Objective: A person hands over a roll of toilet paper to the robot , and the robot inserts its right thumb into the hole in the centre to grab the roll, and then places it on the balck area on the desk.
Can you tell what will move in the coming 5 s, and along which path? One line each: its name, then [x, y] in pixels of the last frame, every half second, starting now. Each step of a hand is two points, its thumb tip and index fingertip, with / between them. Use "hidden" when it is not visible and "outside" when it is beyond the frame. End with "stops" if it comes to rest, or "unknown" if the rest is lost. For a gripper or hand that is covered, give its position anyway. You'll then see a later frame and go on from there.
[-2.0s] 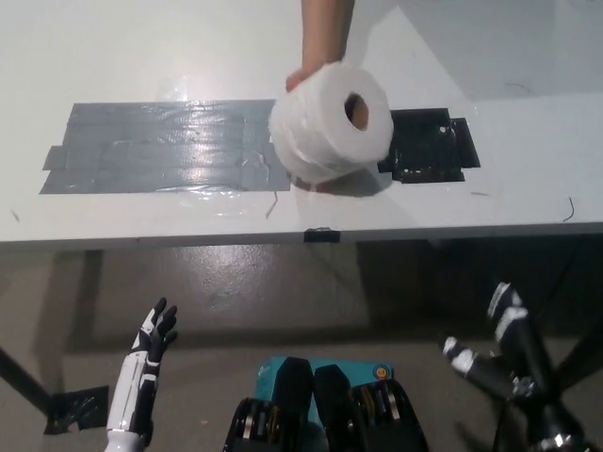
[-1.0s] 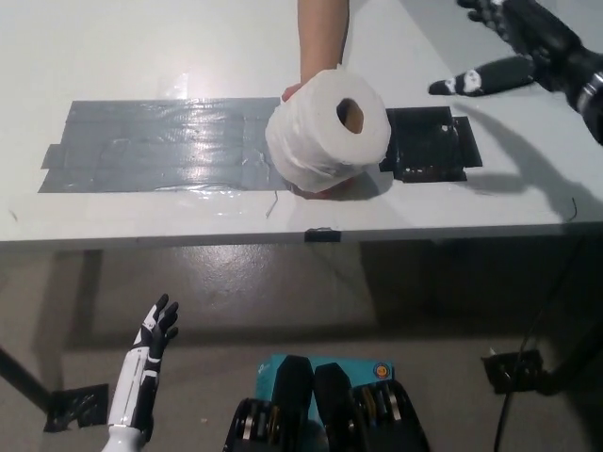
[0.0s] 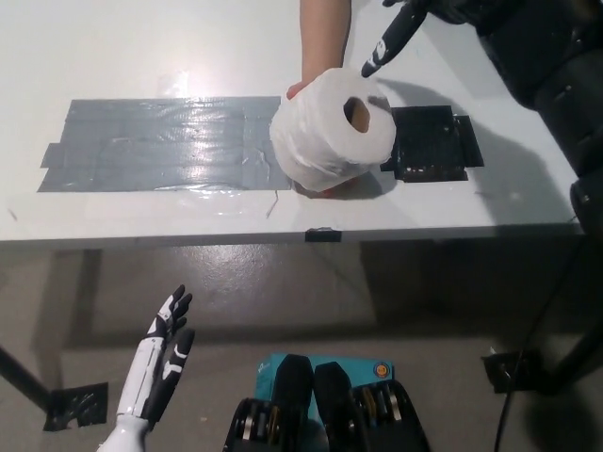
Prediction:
white toilet paper roll: [333, 129] [333, 129] [334, 129] [335, 129] [335, 129] [339, 128] [345, 127] [348, 128] [350, 127] [357, 100] [393, 42]
left robot hand: [191, 330]/[183, 285] [194, 330]/[184, 283] [196, 326]/[187, 280] [199, 325]/[189, 279] [203, 326]/[190, 279] [203, 327]/[190, 279] [203, 327]/[191, 279] [204, 327]/[191, 279] [207, 317]/[192, 269] [209, 304]/[195, 257] [213, 297]/[197, 250]
right robot hand: [363, 74]/[367, 0] [365, 80]/[363, 2] [375, 100]/[368, 15] [357, 114]/[347, 30] [359, 121]/[342, 50] [360, 123]/[348, 56] [362, 121]/[346, 52] [366, 121]/[347, 55] [370, 122]/[360, 69] [381, 104]/[384, 67] [416, 51]/[427, 25]
human hand: [288, 97]/[307, 192] [288, 97]/[307, 192] [289, 97]/[308, 192] [290, 96]/[309, 192] [292, 95]/[310, 192] [297, 93]/[311, 191] [303, 94]/[312, 188] [307, 97]/[312, 186] [309, 95]/[311, 185] [291, 81]/[307, 181] [277, 56]/[300, 118]

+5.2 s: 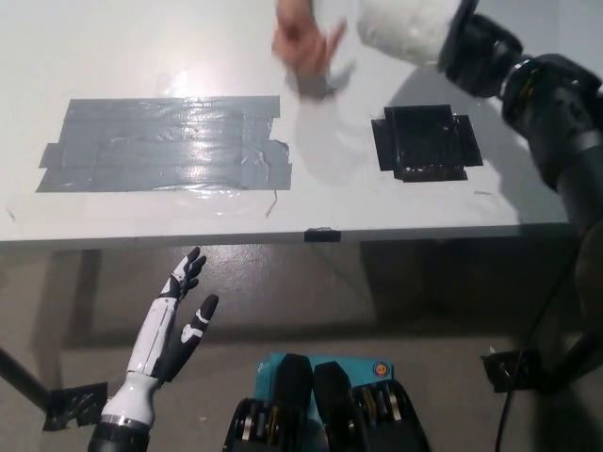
white toilet paper roll: [415, 15] [442, 28] [459, 61] [438, 83] [415, 102] stops
left robot hand: [215, 296]/[198, 248] [213, 297]/[198, 250] [214, 302]/[197, 255] [215, 304]/[197, 258] [216, 303]/[197, 257] [215, 288]/[200, 243] [207, 266]/[203, 221] [207, 258]/[205, 215] [206, 256]/[204, 213] [198, 290]/[197, 249] [198, 293]/[197, 251]
right robot hand: [435, 24]/[449, 0] [473, 37]/[492, 11] [473, 64]/[503, 21] [468, 101]/[484, 56] [462, 106]/[465, 72] [456, 1]/[468, 0] outside [433, 152]/[460, 27] [399, 278]/[435, 135] [415, 323]/[459, 223] [421, 330]/[465, 241]

